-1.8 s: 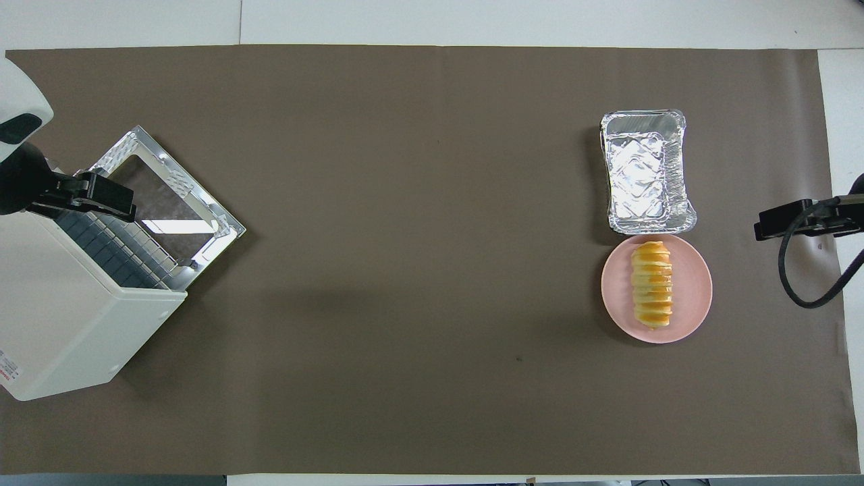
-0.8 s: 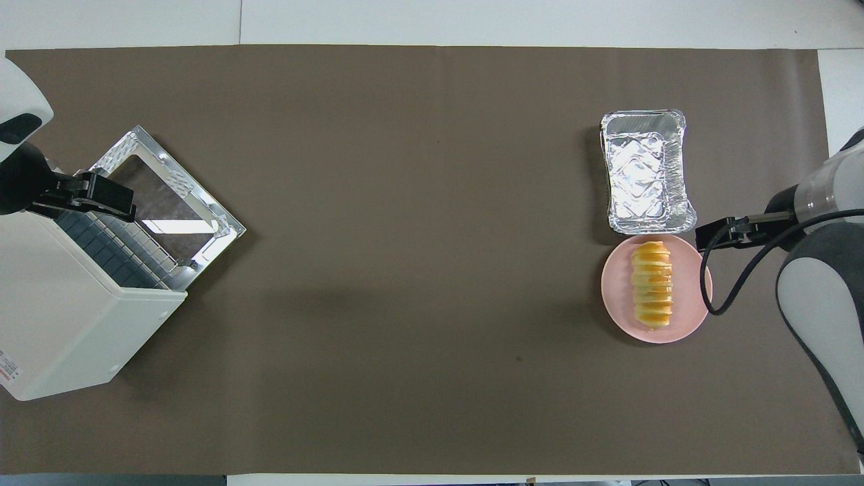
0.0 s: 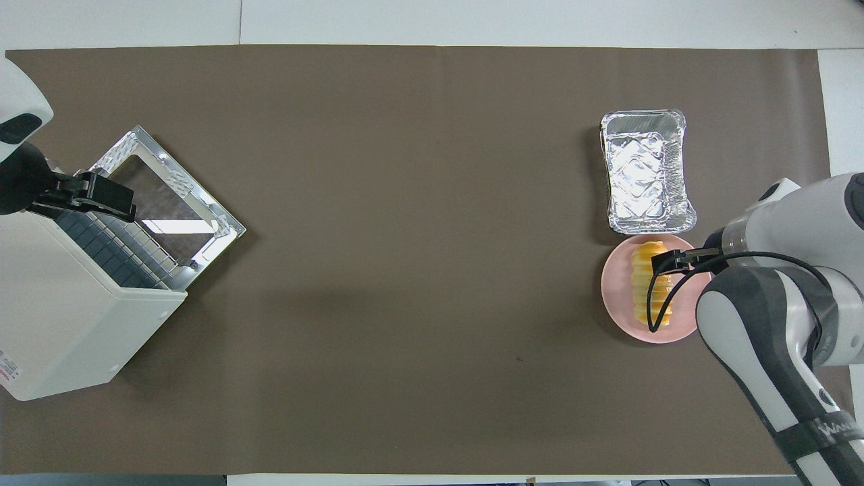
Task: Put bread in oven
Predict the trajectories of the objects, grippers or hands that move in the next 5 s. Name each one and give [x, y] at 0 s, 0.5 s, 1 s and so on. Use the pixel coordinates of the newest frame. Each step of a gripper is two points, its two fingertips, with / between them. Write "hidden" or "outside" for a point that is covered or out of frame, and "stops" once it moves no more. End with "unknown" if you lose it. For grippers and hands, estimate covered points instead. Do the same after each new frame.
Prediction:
yellow bread roll: [652, 283] [652, 283] [652, 283] [652, 283] [655, 287] [671, 288] [694, 244] [680, 191] [665, 175] [651, 177] [637, 180]
robot's right gripper: [714, 266]/[660, 269] [695, 268]/[646, 271] [677, 278]/[642, 279] [676, 282]/[629, 285] [660, 284]/[641, 284] [676, 288]/[669, 288] [709, 214]/[700, 213] [678, 172]/[669, 172] [667, 175]/[656, 175] [663, 176]/[641, 175] [680, 163]/[631, 162]

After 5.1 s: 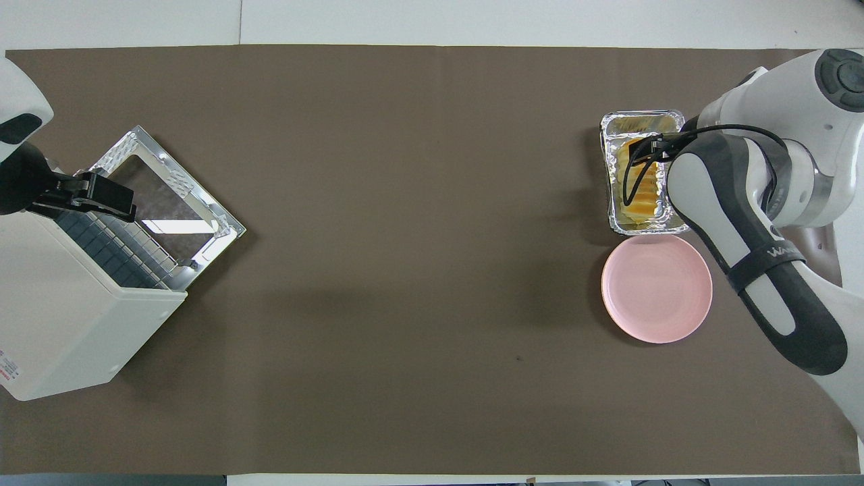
yellow bread roll: [637, 180] [637, 180] [637, 180] [635, 176] [603, 168] [490, 171] [427, 180] [418, 185] [412, 189] stops
aluminium foil tray: [647, 171] [647, 171] [647, 171] [644, 168] [609, 160] [491, 162] [426, 172] [417, 177] stops
robot's right gripper: [683, 160]/[634, 161] [716, 164]/[668, 164] [696, 181]/[659, 182] [676, 183]/[675, 183] [646, 155]/[645, 155] [539, 156]/[538, 156] [456, 179]/[455, 179] [445, 187]/[443, 187] [472, 187]/[441, 188] [572, 146]/[516, 147] [752, 162]/[686, 164]

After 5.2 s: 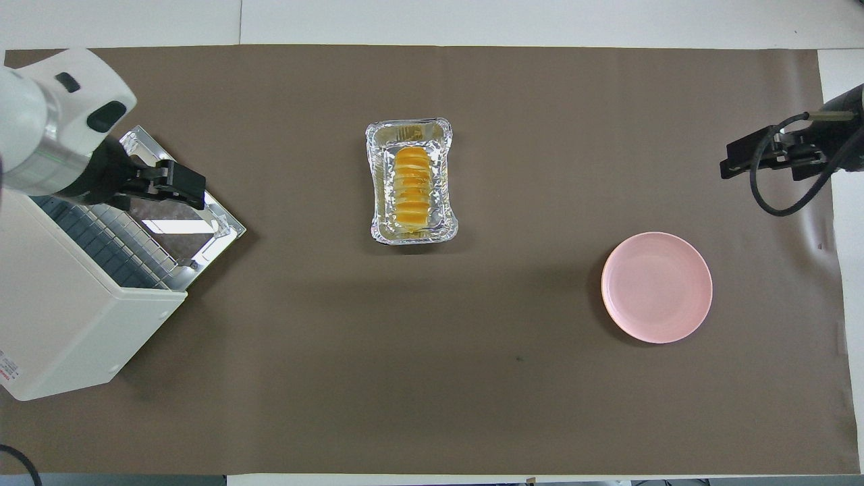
yellow bread roll: [412, 189] [412, 189] [412, 189] [412, 189] [412, 189] [416, 187] [400, 182] [349, 175] [280, 171] [196, 163] [155, 168]
aluminium foil tray: [412, 181] [412, 181] [412, 181] [412, 181] [412, 181] [415, 182] [397, 177] [343, 171] [273, 167] [186, 160] [143, 166]
robot's left gripper: [190, 199]/[120, 201] [391, 156]/[333, 166] [468, 168]/[417, 178] [476, 181]/[430, 191] [472, 184]/[435, 192] [460, 191]/[447, 194] [443, 191]/[442, 191] [375, 158]/[374, 158] [278, 143]/[277, 144] [225, 137]/[224, 138] [187, 148]/[187, 149]
robot's right gripper: [791, 171]/[724, 170] [820, 178]/[749, 177] [820, 170]/[749, 169] [825, 171]/[754, 172] [824, 172]/[753, 173] [825, 172]/[753, 173] [842, 170]/[767, 171] stops

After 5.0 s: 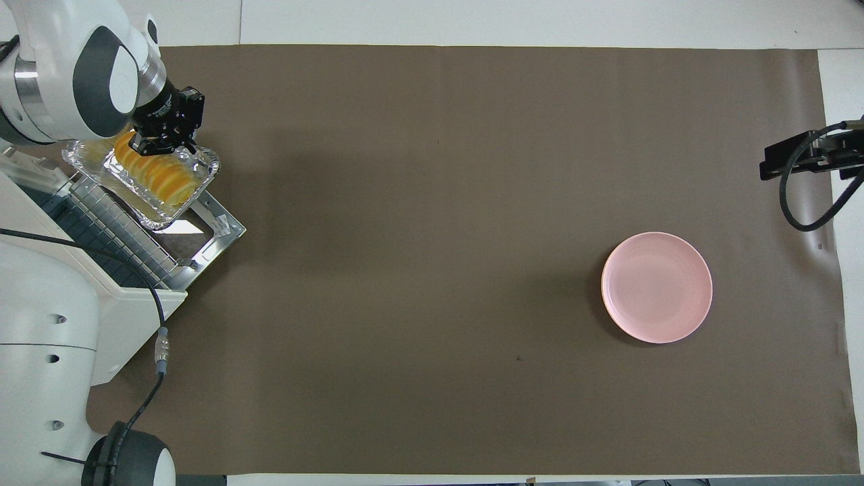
yellow bread roll: [154, 169] [125, 189] [115, 210] [111, 218] [107, 225] [101, 231] [95, 235] stops
aluminium foil tray: [142, 166] [115, 187] [105, 206] [101, 212] [97, 217] [90, 220] stops
robot's left gripper: [186, 148]/[186, 149] [164, 168]/[163, 169] [152, 186]/[151, 187] [145, 199]/[145, 200] [142, 204]/[141, 205] [133, 212]/[132, 213] [127, 218]/[127, 219] [127, 220]/[126, 220] [139, 207]/[113, 226] [140, 182]/[93, 216] [147, 167]/[98, 200]

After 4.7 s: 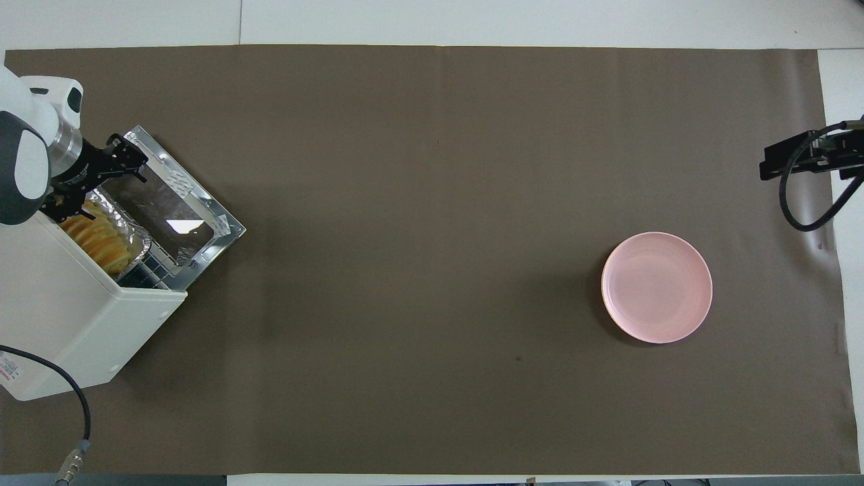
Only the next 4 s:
robot's left gripper: [138, 177]/[90, 212] [148, 161]/[96, 191] [131, 173]/[70, 202] [102, 221]/[30, 243] [96, 235]/[23, 256] [82, 237]/[8, 248] [96, 229]/[24, 231] [105, 220]/[33, 220] [100, 215]/[28, 215]

